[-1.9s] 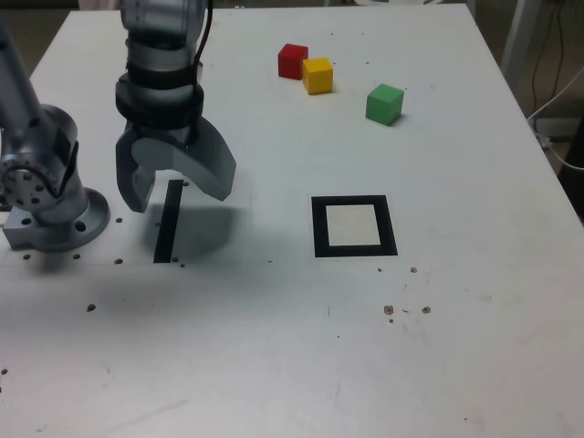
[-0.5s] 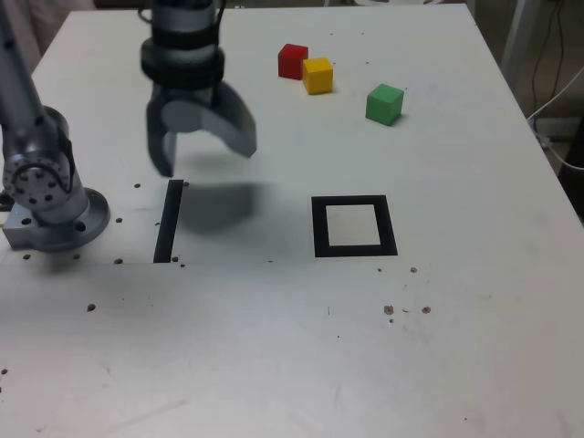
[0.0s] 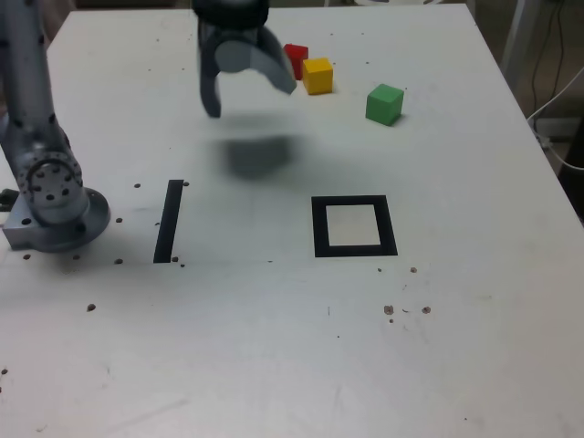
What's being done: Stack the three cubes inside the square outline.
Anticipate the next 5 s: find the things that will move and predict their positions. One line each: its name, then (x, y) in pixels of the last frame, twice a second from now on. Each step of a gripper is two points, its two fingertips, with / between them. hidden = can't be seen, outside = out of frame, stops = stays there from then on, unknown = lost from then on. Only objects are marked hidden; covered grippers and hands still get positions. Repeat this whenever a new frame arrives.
red cube: (293, 62) (293, 62) (293, 62) (293, 62) (291, 62) (289, 63) (287, 63) (281, 47) (284, 60) (304, 119) (325, 175)
gripper: (287, 111)/(218, 107) (293, 74)/(230, 70) (294, 68)/(237, 62) (310, 52)/(256, 48) (316, 63)/(266, 57) (303, 71)/(277, 67) (291, 71)/(275, 68) (287, 55)/(271, 52) (292, 71)/(274, 68) (313, 129)/(292, 127) (331, 188)/(309, 185)

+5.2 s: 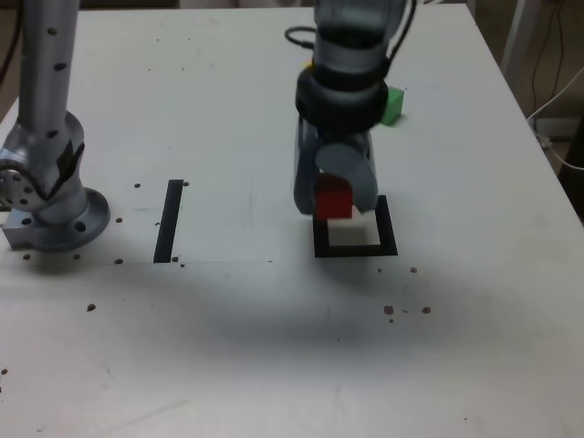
red cube: (333, 196) (346, 217) (349, 216) stops
yellow cube: (318, 78) (318, 78) (318, 78) (318, 78) hidden hidden hidden (318, 78) (318, 78) (321, 84) (328, 96)
gripper: (342, 205)/(320, 203) (354, 225)/(332, 222) (362, 223)/(335, 221) (399, 226)/(324, 220) (376, 157)/(300, 155) (347, 83)/(278, 78) (346, 75)/(285, 62) (354, 84)/(299, 71) (322, 96)/(303, 91) (318, 95)/(303, 92) (325, 85)/(309, 81)

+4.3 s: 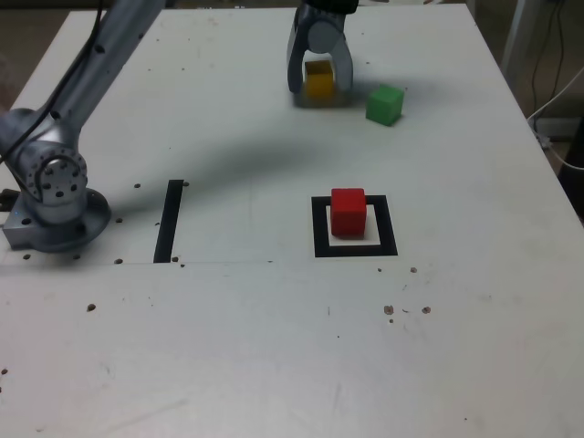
yellow cube: (318, 78) (325, 91) (332, 104) (339, 117) (342, 159) (347, 180) (351, 185) stops
gripper: (318, 95)/(303, 91) (319, 95)/(304, 92) (337, 91)/(319, 87) (344, 141)/(323, 136) (343, 188)/(322, 182) (348, 207)/(328, 201) (356, 211)/(332, 204) (408, 222)/(330, 199) (392, 162)/(314, 147) (383, 87)/(311, 75) (417, 93)/(351, 75)

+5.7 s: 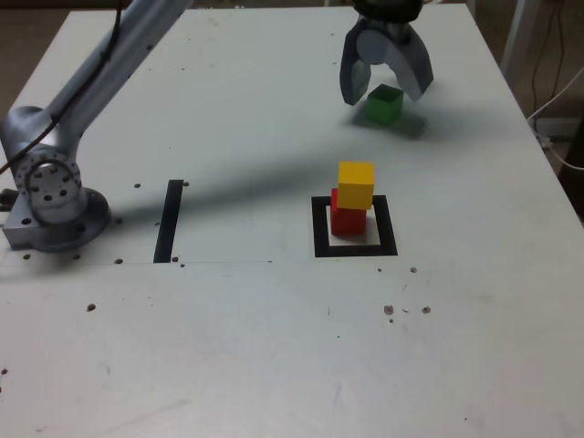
green cube: (385, 105) (383, 105) (381, 105) (377, 85) (368, 81) (360, 112) (354, 138) (356, 144) (357, 150) (358, 157) (358, 157)
gripper: (414, 119)/(364, 103) (386, 119)/(371, 113) (385, 118)/(370, 113) (385, 96)/(369, 91) (376, 100)/(357, 97) (362, 146)/(341, 142) (360, 159)/(338, 155) (363, 165)/(341, 160) (365, 168)/(343, 164) (424, 179)/(337, 159) (411, 156)/(323, 139)

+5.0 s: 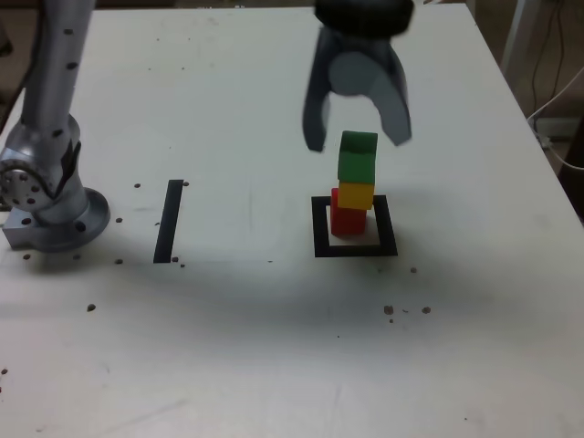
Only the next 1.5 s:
gripper: (411, 156)/(323, 139) (315, 127)/(226, 114) (248, 178)/(165, 166) (225, 199)/(146, 189)

